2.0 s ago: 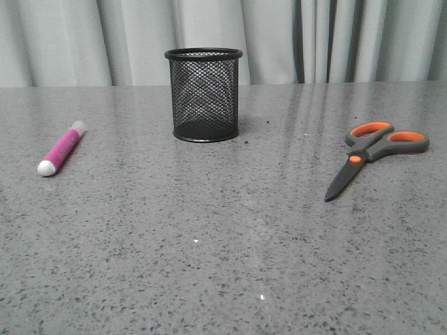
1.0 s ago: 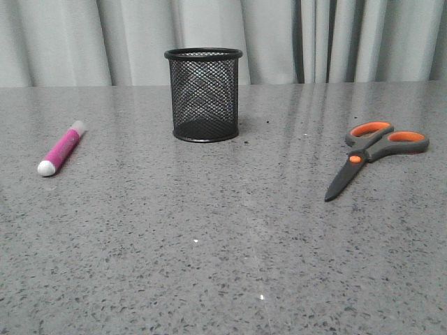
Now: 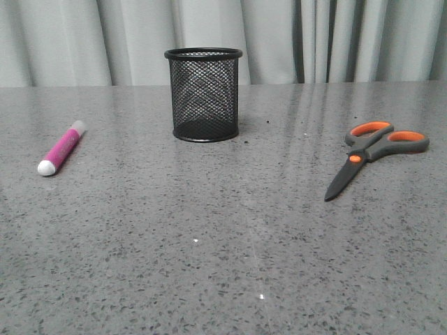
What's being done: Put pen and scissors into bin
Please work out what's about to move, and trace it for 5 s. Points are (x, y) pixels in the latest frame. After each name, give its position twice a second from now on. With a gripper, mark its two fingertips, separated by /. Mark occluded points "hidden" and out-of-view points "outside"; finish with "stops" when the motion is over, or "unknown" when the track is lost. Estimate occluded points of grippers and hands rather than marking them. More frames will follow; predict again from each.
pink pen: (62, 147) (62, 147) (62, 147) (60, 147) (89, 115) (171, 35) (209, 20) (209, 63) (204, 83) stops
left gripper: outside outside (49, 126)/(82, 119) (53, 138)/(78, 138) (59, 142)/(78, 145) outside (217, 10)/(221, 15) outside outside outside outside
right gripper: outside outside outside outside outside outside outside outside outside (360, 40)/(426, 68) (337, 121)/(398, 144)

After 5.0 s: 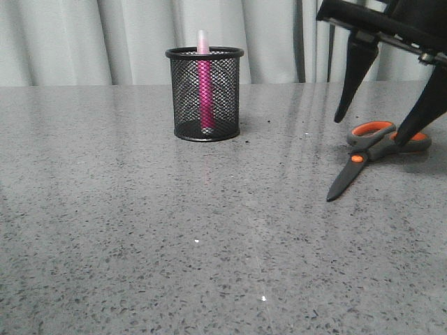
gray and orange scissors: (372, 151) (372, 151) (372, 151) (372, 151) (372, 151) (370, 151) (324, 92) (227, 2) (193, 6) (185, 16) (186, 55)
right gripper: (337, 121)/(398, 144) (338, 132)/(397, 151) (336, 141)/(396, 156) (333, 148)/(394, 159) (331, 153)/(390, 164) (349, 159)/(382, 164) (349, 145)/(378, 149) outside outside (170, 11)/(189, 8) (170, 47)/(189, 44)

